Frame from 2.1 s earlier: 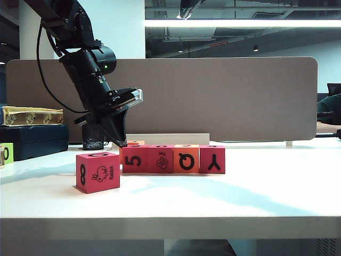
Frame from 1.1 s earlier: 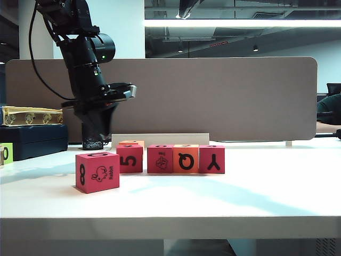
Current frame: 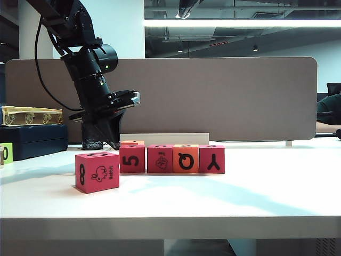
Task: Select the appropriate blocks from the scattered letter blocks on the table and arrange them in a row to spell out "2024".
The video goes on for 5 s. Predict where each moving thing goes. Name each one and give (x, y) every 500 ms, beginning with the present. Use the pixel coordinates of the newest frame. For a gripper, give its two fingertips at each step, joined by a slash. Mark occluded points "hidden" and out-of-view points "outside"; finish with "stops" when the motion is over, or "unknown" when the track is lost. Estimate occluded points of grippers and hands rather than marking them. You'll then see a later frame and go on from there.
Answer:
robot's left gripper: (118, 151)/(119, 151) (124, 149)/(125, 149) (128, 153)/(129, 152) (118, 144)/(119, 144) (134, 44)/(135, 43) (144, 25)/(145, 25) (115, 25)/(116, 24) (37, 85)/(38, 85) (32, 70)/(33, 70) (28, 70)/(29, 69) outside
robot's right gripper: (181, 13)/(181, 14) (181, 13)/(181, 14) (181, 13)/(181, 14) (183, 15)/(184, 15) (225, 31)/(226, 31) (277, 45)/(277, 45) (311, 50)/(312, 51) outside outside stops

